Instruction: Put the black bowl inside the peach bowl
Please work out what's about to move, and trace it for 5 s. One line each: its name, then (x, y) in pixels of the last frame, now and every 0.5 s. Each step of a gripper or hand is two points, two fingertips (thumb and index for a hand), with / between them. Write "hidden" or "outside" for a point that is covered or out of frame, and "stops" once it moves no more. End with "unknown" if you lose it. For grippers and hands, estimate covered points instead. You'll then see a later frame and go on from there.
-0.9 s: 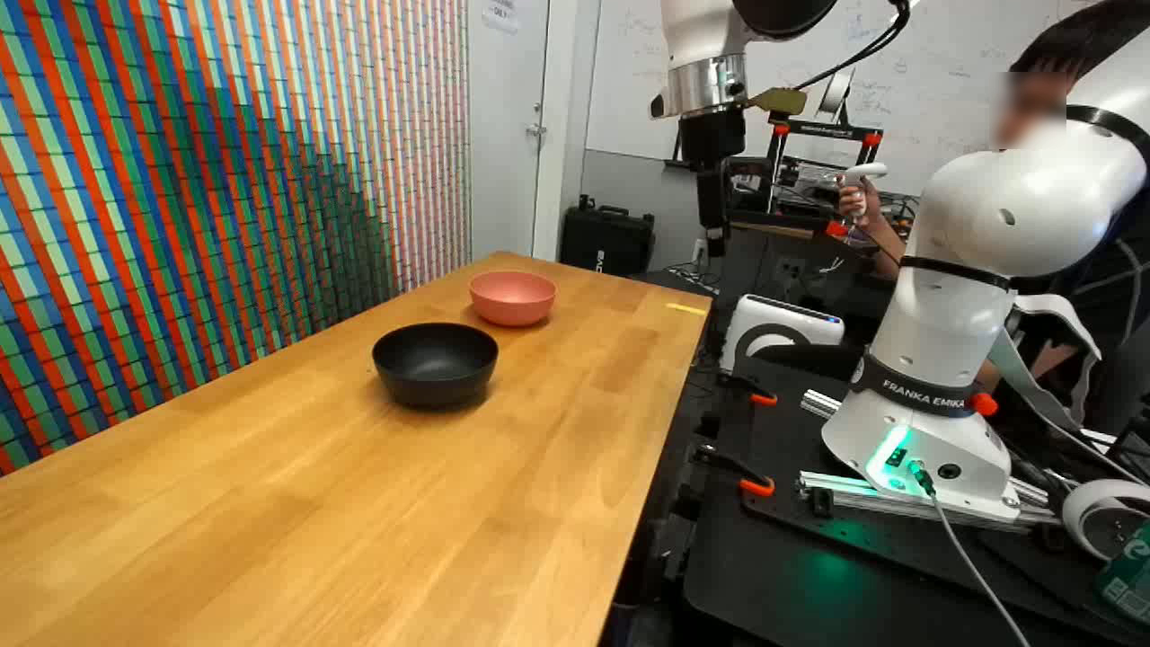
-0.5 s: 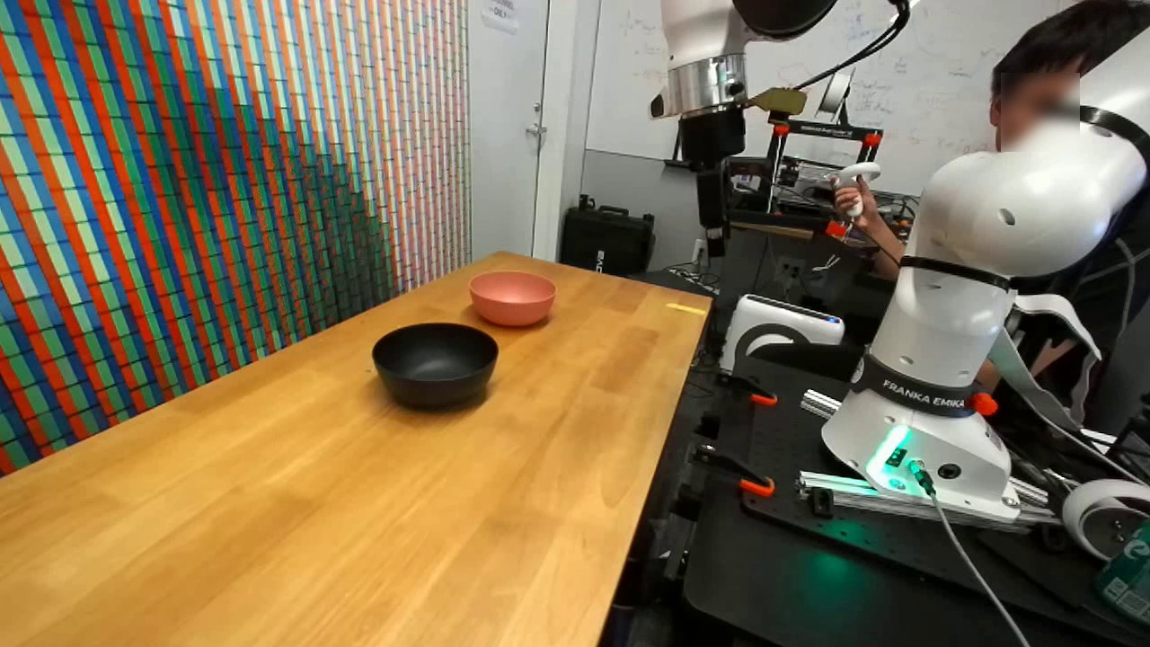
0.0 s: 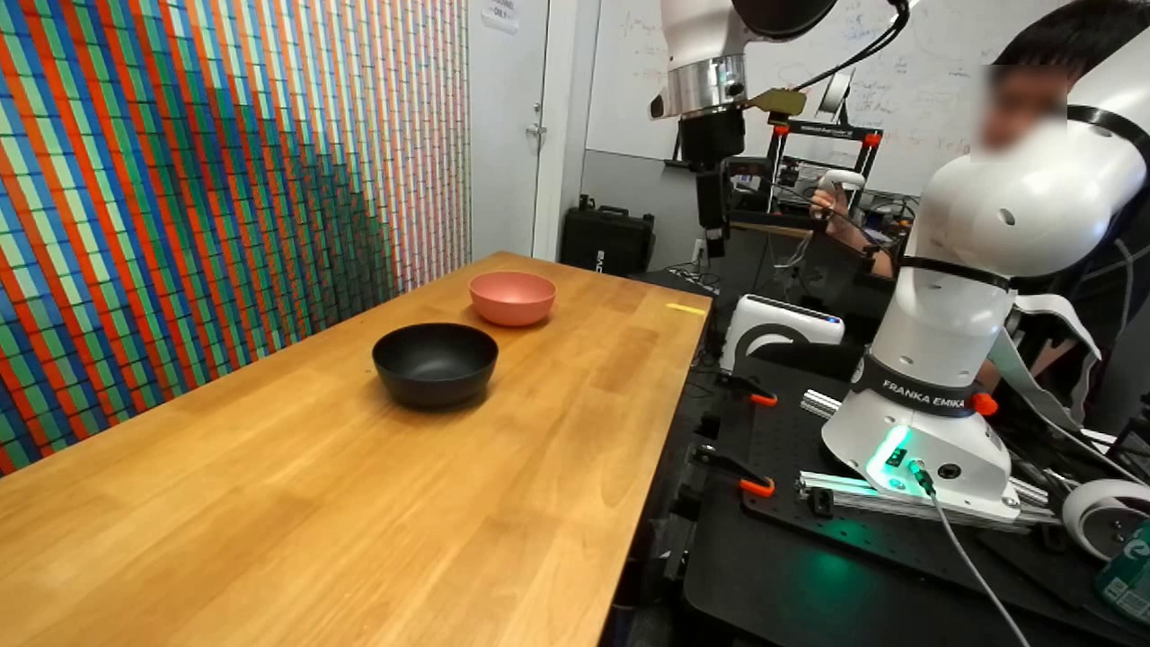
black bowl: (435, 365) (435, 365) (435, 365) (435, 365) (435, 365) (425, 359) (415, 353) (431, 324) (463, 280) (493, 245) (512, 249)
human hand: (837, 183)/(816, 192) (780, 161)/(757, 177) (755, 164)/(733, 177) (731, 168)/(713, 179) (708, 173)/(692, 180) (727, 163)/(711, 168) (747, 153)/(731, 156) (771, 147)/(755, 152) (798, 143)/(782, 153) (818, 143)/(802, 157) (814, 160)/(797, 171)
gripper: (722, 239)/(717, 256) (647, 254)/(633, 271) (559, 285)/(532, 308) (505, 300)/(468, 323) (493, 340)/(456, 363) (466, 354)/(452, 362) (445, 329)/(443, 330) (471, 314)/(468, 316) (482, 257)/(480, 258) (533, 222)/(531, 223) (559, 224)/(557, 224)

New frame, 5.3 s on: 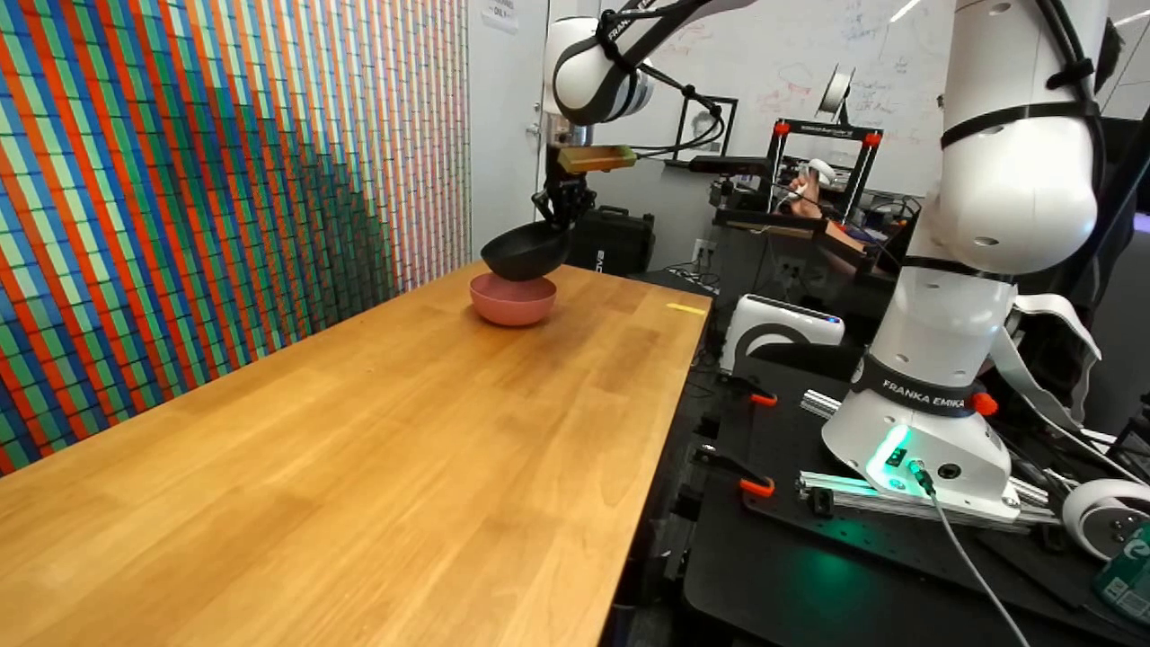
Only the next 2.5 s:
black bowl: (525, 252) (518, 255) (517, 270) (517, 284) stops
human hand: (810, 171)/(794, 180) (802, 174)/(786, 185) (795, 169)/(778, 181) (788, 162)/(770, 174) (771, 129)/(755, 140) (769, 114)/(750, 128)
gripper: (564, 241)/(561, 241) (556, 248)/(554, 248) (564, 253)/(548, 255) (573, 250)/(536, 253) (547, 260)/(507, 266) (524, 250)/(488, 261)

